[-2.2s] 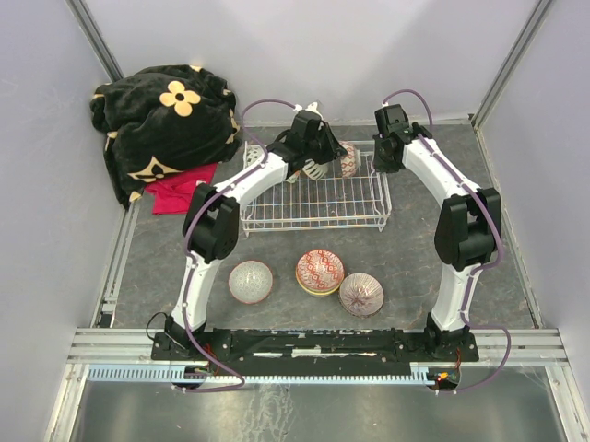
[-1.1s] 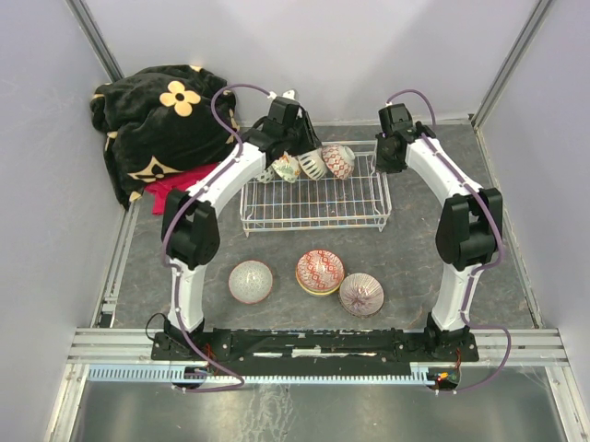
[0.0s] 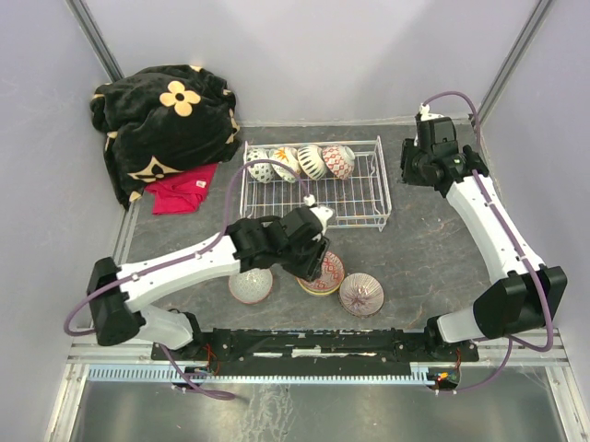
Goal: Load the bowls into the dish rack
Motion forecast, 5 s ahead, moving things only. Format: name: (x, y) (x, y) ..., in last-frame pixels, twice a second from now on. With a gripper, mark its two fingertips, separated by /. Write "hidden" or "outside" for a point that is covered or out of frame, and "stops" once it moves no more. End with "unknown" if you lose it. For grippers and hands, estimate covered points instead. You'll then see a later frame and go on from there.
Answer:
grey speckled bowl: (251, 281) (251, 281) (251, 281) (250, 279) (252, 280) (254, 282) (254, 283) (265, 276) (314, 222) (371, 147) (368, 135)
robot's left gripper: (307, 266)/(319, 273) (259, 285)/(273, 289) (264, 292)/(270, 294) (268, 284)/(269, 284) (267, 284)/(273, 286) (269, 288)/(276, 290) (272, 289)/(277, 291) (273, 289)/(273, 289) (326, 181)/(326, 181) (377, 141)/(377, 141) (364, 129)/(364, 129)

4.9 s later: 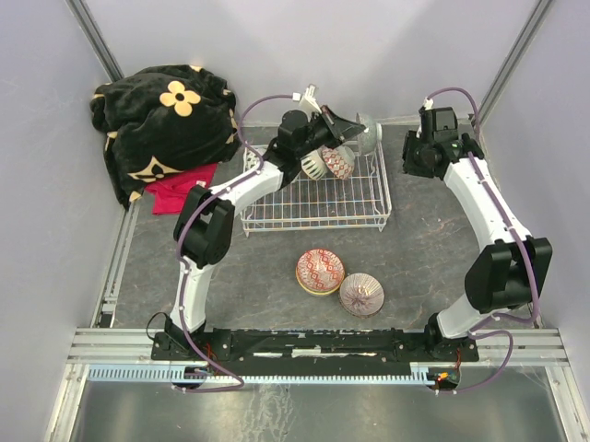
grey speckled bowl: (368, 134) (369, 141) (371, 148) (369, 150) (365, 158) stops
robot's left gripper: (365, 127)/(365, 127) (367, 138)/(367, 138) (368, 144)/(368, 144) (367, 144)/(367, 144) (361, 153)/(361, 153) (363, 155)/(363, 155) (364, 154)/(364, 154) (365, 154)/(365, 154) (363, 154)/(363, 154) (361, 154)/(361, 153) (352, 156)/(356, 153)
robot's right gripper: (401, 170)/(413, 172) (387, 173)/(398, 174) (385, 179)/(393, 180) (382, 185)/(389, 186) stops

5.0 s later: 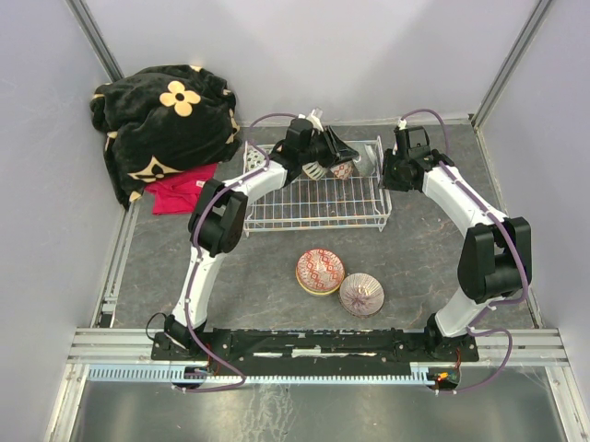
bowl with red patterned inside and grey patterned outside: (320, 270) (320, 270) (320, 270) (320, 270) (320, 270) (320, 270) (320, 270) (320, 270) (322, 268) (325, 245) (353, 196)
robot's left gripper: (352, 156)/(356, 153) (342, 153)/(350, 148) (329, 145)/(338, 140) (313, 136)/(329, 130) (293, 183)/(319, 181) (260, 211)/(288, 210) (236, 225)/(265, 224) (231, 232)/(261, 231) (230, 232)/(261, 231) (227, 225)/(258, 223) (253, 209)/(281, 207)
robot's right gripper: (381, 186)/(388, 187) (380, 186)/(388, 187) (381, 186)/(388, 187) (384, 184)/(397, 186) (386, 200)/(406, 202) (356, 247)/(372, 243) (313, 294)/(324, 281) (305, 294)/(314, 283) (309, 285)/(309, 285) (306, 261)/(306, 261) (340, 197)/(340, 197)

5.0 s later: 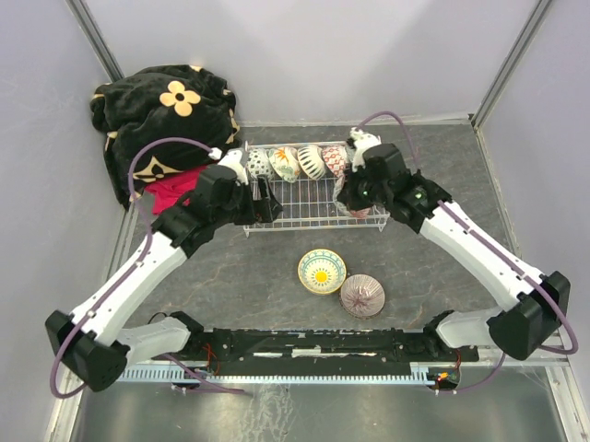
bowl with red patterned inside and grey patterned outside: (353, 196) (353, 193) (354, 191) (351, 195) (352, 196) (353, 197) (355, 197) (358, 197) (364, 197) (370, 197) (372, 198)
robot's left gripper: (252, 209)/(280, 207) (290, 196)/(309, 196) (312, 194)/(325, 195) (319, 192)/(331, 193) (327, 195)/(338, 195) (333, 195)/(344, 196) (335, 201)/(346, 202) (339, 202)/(350, 204) (352, 204)/(362, 206) (360, 200)/(370, 202) (354, 193)/(370, 197)
robot's right gripper: (339, 197)/(339, 197) (351, 187)/(351, 187) (358, 185)/(358, 185) (356, 188)/(356, 188) (356, 191)/(356, 191) (357, 193)/(357, 193) (358, 193)/(358, 193) (362, 193)/(362, 193) (370, 194)/(371, 195) (379, 195)/(387, 199) (384, 198)/(396, 202)

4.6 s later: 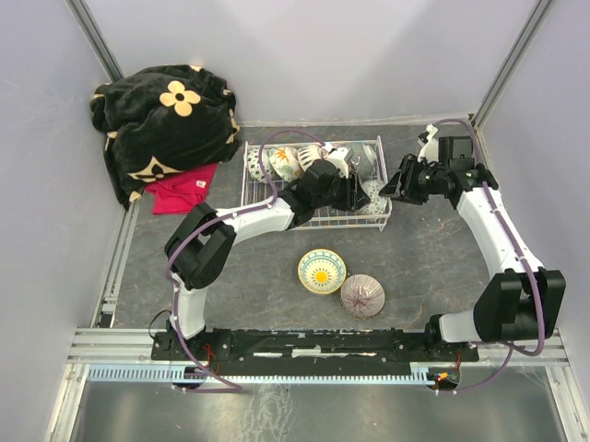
purple striped bowl: (362, 296) (362, 296) (362, 296) (362, 296) hidden hidden hidden hidden hidden hidden (340, 205)
robot's left gripper: (360, 198)/(371, 201) (347, 176)/(366, 181) (284, 185)/(312, 190) (253, 215)/(283, 220) (251, 216)/(281, 220) (254, 216)/(285, 221) (255, 216)/(285, 221) (256, 217)/(286, 221) (257, 215)/(287, 220) (256, 214)/(286, 219) (263, 196)/(293, 200)
robot's right gripper: (380, 193)/(389, 197) (378, 205)/(390, 208) (343, 267)/(355, 263) (345, 322)/(356, 314) (343, 318)/(352, 311) (347, 305)/(358, 298) (348, 305)/(349, 304) (350, 297)/(350, 297) (344, 285)/(344, 285) (335, 251)/(335, 251) (325, 194)/(325, 194)

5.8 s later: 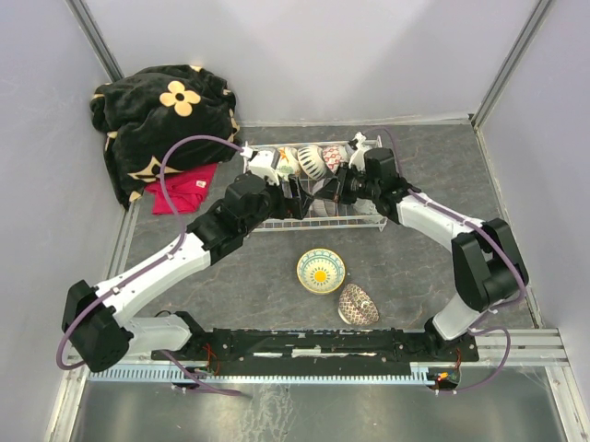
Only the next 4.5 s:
purple striped bowl: (324, 198) (323, 198) (324, 198) (328, 198) (337, 199) (344, 201) stops
robot's left gripper: (284, 193)/(312, 196) (283, 193)/(310, 196) (285, 196)/(311, 198) (299, 199)/(323, 201) (310, 198)/(333, 202) (314, 195)/(337, 198) (310, 193)/(334, 196) (285, 182)/(312, 185) (271, 199)/(298, 202) (269, 199)/(297, 202)
robot's right gripper: (316, 196)/(316, 196) (317, 194)/(317, 194) (325, 197)/(325, 197) (328, 198)/(328, 198) (339, 199)/(340, 200) (351, 207)/(359, 208) (363, 212)/(374, 212) (358, 294)/(368, 291) (352, 316)/(363, 311) (355, 303)/(355, 303)

